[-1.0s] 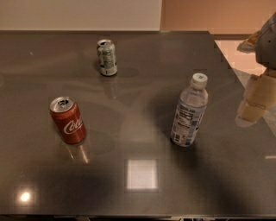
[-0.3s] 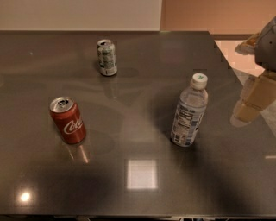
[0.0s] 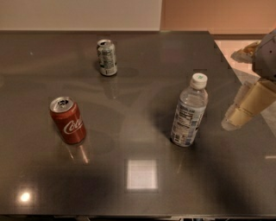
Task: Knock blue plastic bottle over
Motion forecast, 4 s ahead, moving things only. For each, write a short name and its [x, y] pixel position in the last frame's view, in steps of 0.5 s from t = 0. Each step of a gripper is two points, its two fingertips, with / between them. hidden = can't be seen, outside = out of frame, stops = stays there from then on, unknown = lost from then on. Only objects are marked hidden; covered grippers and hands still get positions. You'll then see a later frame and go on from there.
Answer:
clear plastic bottle with white cap: [189, 111] [189, 111] [189, 111] [189, 111] [189, 107] [200, 98] [210, 93] [213, 98] [216, 103]
robot gripper: [226, 126]/[232, 57] [209, 131]/[217, 66] [196, 134]/[206, 73] [186, 122]/[196, 85] [182, 111]/[192, 86] [192, 101]/[199, 77] [203, 97]/[204, 74] [205, 103]/[204, 80] [208, 110]/[204, 85]

